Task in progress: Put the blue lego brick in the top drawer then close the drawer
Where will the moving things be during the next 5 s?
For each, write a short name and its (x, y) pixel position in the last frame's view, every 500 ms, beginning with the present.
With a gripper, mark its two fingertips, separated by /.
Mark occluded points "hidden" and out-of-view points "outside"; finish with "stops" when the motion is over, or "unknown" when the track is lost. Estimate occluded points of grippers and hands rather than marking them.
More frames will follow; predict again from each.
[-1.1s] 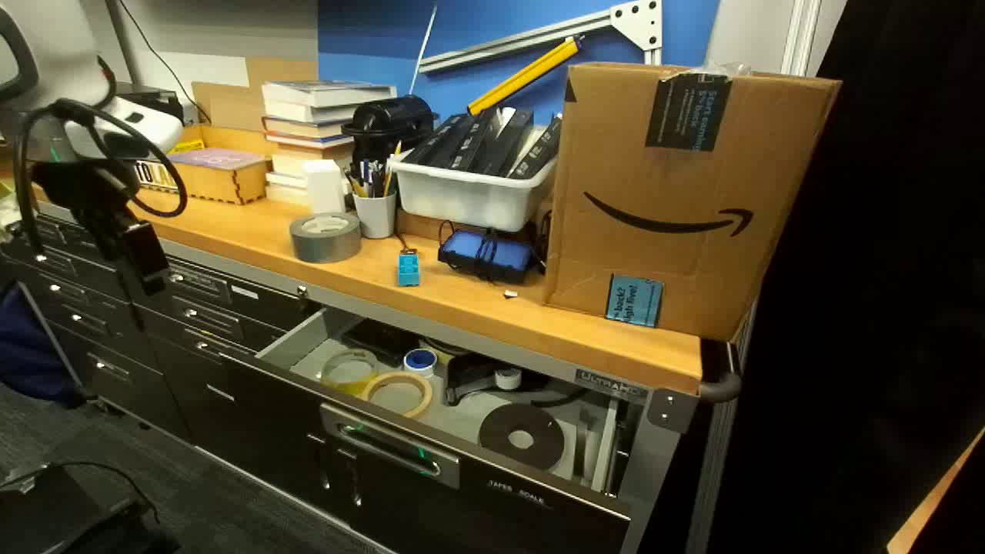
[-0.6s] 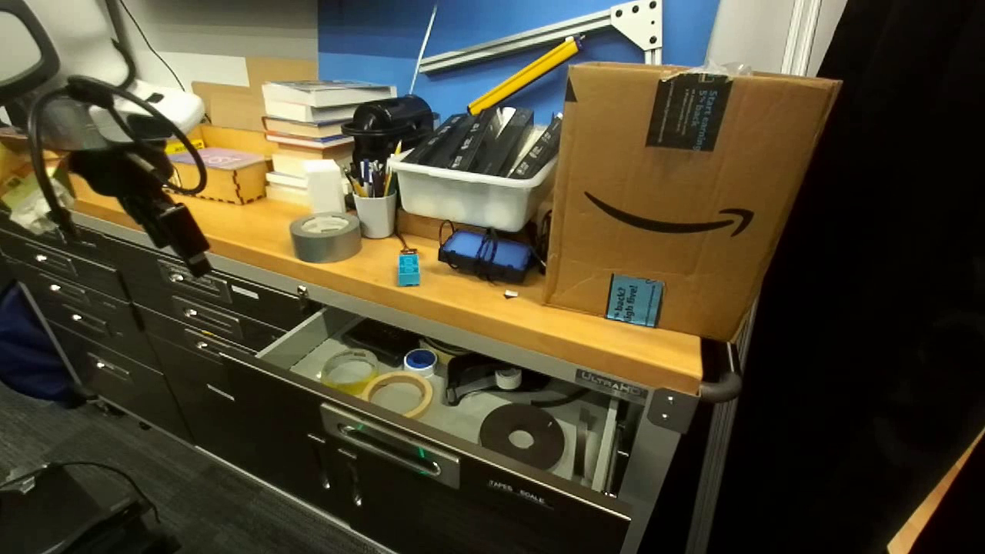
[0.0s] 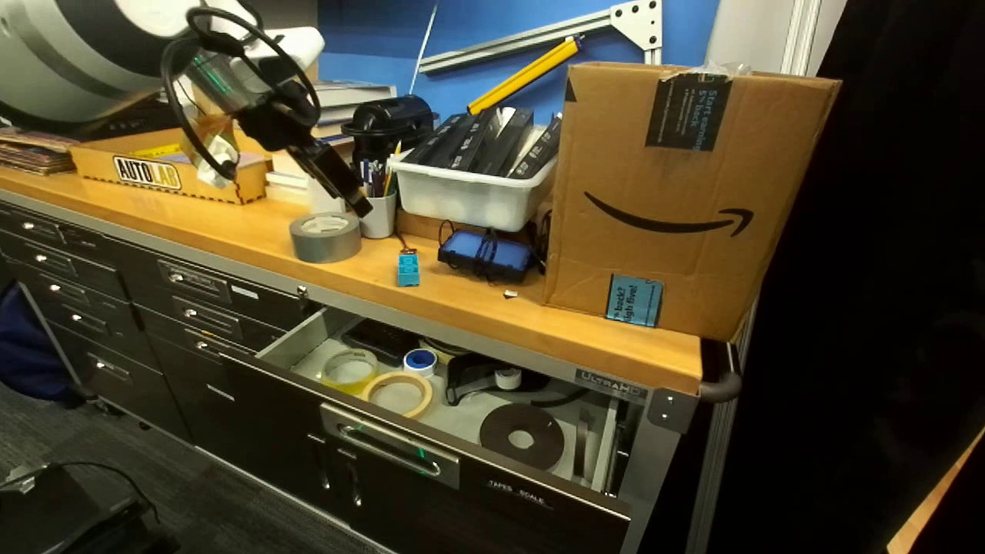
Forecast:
blue lego brick: (408, 269) (408, 269) (408, 269) (406, 271) (391, 284) (355, 337) (339, 389) hidden hidden hidden hidden
black drawer with metal handle: (440, 419) (440, 419) (440, 419) (440, 419) (440, 419) (440, 419) (440, 419) (444, 413) (458, 397) (475, 374) (479, 368)
gripper: (365, 211)/(339, 195) (397, 250)/(376, 234) (410, 271)/(390, 254) (416, 285)/(400, 267) (389, 296)/(379, 277) (351, 350)/(345, 325) (317, 395)/(308, 358) (269, 464)/(250, 429) (314, 432)/(299, 404) (384, 372)/(372, 349) (366, 349)/(358, 320)

